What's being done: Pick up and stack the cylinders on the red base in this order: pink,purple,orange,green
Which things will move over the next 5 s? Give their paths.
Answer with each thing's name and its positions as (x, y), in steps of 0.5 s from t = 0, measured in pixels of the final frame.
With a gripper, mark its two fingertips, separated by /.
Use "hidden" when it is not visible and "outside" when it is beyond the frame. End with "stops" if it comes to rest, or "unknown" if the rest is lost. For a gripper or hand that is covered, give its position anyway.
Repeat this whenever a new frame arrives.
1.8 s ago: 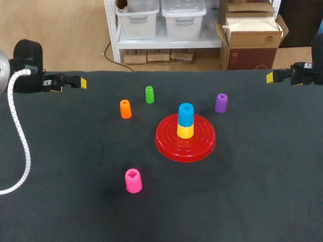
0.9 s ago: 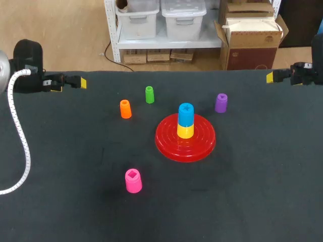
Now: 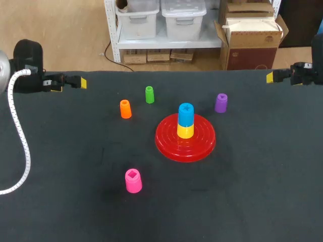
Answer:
robot's left gripper: (61, 88)/(84, 85) (65, 88)/(84, 98) (81, 85)/(88, 107) (84, 85)/(81, 110) (83, 89)/(81, 110) (81, 90)/(80, 110) stops
robot's right gripper: (268, 80)/(291, 81) (268, 80)/(291, 81) (268, 80)/(291, 81) (268, 80)/(291, 81) (268, 80)/(291, 81) (268, 80)/(291, 81) (268, 80)/(291, 81) (216, 100)/(237, 93) (164, 150)/(181, 132) (143, 174)/(160, 151) (132, 179)/(146, 153)

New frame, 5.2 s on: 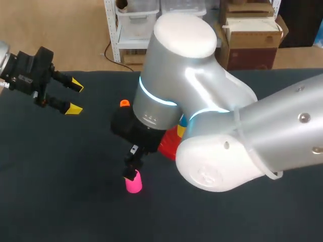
pink cylinder: (133, 181) (133, 181) (133, 181) (133, 180) (134, 176) (143, 162) (165, 134) (188, 105) (187, 102) (185, 107) (187, 103)
robot's right gripper: (130, 178)/(144, 153) (135, 184)/(148, 157) (124, 189)/(136, 159) (126, 189)/(139, 161) (128, 186)/(136, 169) (134, 157)/(140, 145) (176, 113)/(182, 103) (192, 98)/(195, 88) (185, 100)/(188, 91) (184, 107)/(187, 98) (185, 106)/(190, 91)

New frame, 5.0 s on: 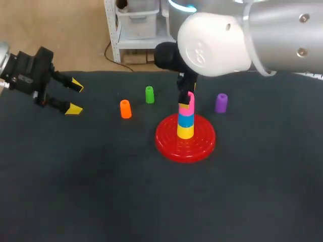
purple cylinder: (221, 103) (221, 103) (221, 103) (221, 103) (221, 103) (221, 103) (221, 103) (217, 88) (203, 80) (187, 75) (187, 86)
robot's right gripper: (185, 106)/(190, 91) (197, 92)/(202, 69) (210, 89)/(220, 69) (214, 99)/(230, 84) (218, 102)/(233, 89) (218, 101)/(230, 90) (217, 101)/(224, 95) (216, 88)/(221, 83) (201, 62)/(204, 55) (185, 71)/(186, 64) (185, 85)/(186, 77)

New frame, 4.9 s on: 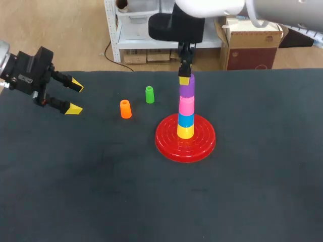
orange cylinder: (126, 109) (126, 109) (126, 109) (126, 109) (126, 109) (126, 109) (126, 109) (126, 104) (128, 92) (155, 67) (175, 60)
robot's right gripper: (184, 82)/(185, 75) (186, 85)/(187, 77) (184, 91)/(184, 84) (177, 79)/(178, 62) (143, 93)/(138, 73) (132, 106)/(126, 87) (126, 110)/(120, 90) (126, 110)/(122, 98) (125, 95)/(124, 89) (159, 56)/(160, 50) (177, 51)/(178, 46)

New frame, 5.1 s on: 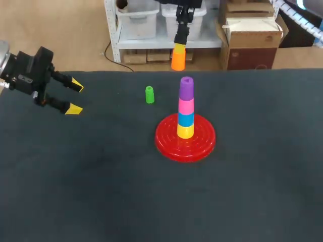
orange cylinder: (179, 58) (186, 66) (188, 69) (188, 73) (189, 75) (189, 76) (188, 75) (188, 75) hidden hidden hidden
robot's right gripper: (179, 52)/(180, 48) (186, 60)/(188, 55) (187, 64)/(189, 58) (188, 67)/(190, 62) (189, 75)/(191, 70) (180, 70)/(184, 58) (151, 84)/(153, 65) (148, 97)/(152, 79) (148, 99)/(153, 79) (148, 93)/(151, 77) (148, 84)/(148, 83)

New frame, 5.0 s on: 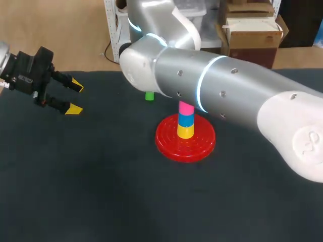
green cylinder: (150, 92) (150, 94) (150, 95) (150, 95) (150, 95) (150, 95) (146, 83) (156, 53) (180, 31) (183, 40) (186, 50)
robot's right gripper: (148, 84)/(148, 83) (147, 84)/(147, 83) (149, 94)/(150, 83) (150, 102)/(151, 83) (149, 97)/(150, 89) (149, 94)/(149, 88) (146, 81)/(147, 75) (157, 49)/(157, 43) (182, 27)/(181, 22) (186, 41)/(187, 37) (190, 52)/(191, 47)

